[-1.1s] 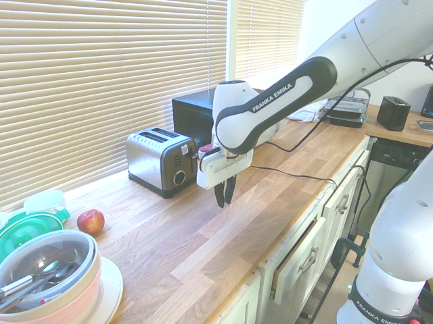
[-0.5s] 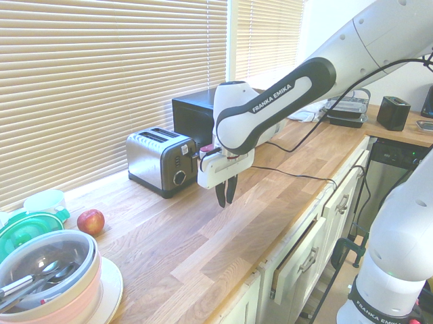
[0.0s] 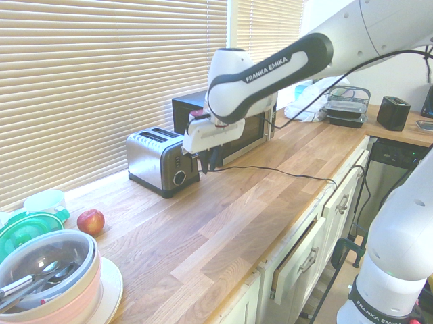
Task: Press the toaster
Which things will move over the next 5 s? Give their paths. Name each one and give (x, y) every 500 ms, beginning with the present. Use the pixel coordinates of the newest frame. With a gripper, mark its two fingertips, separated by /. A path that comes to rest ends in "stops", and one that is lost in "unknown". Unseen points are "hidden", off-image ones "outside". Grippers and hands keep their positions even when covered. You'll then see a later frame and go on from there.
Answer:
black toaster lever: (194, 156) (194, 156) (194, 156) (194, 156) (194, 157) (194, 157) (194, 158) (194, 161) (194, 168) stops
robot gripper: (205, 173)/(212, 171) (190, 157)/(196, 155) (190, 153)/(195, 152) (192, 155)/(195, 155) (191, 155)/(194, 155) (191, 156)/(195, 156) (192, 157)/(195, 157) (192, 160)/(195, 160) (191, 167)/(195, 167) (186, 176)/(190, 175) (200, 167)/(203, 166)

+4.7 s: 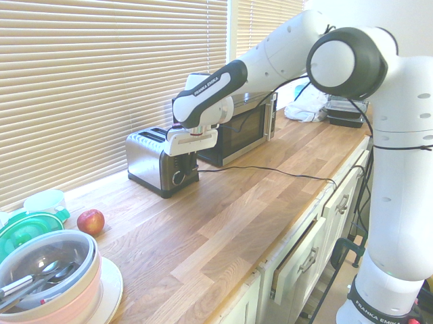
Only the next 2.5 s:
robot gripper: (185, 176)/(189, 175) (212, 162)/(215, 161) (225, 179)/(227, 178) (232, 188)/(234, 187) (229, 194)/(234, 190) (227, 198)/(237, 188)

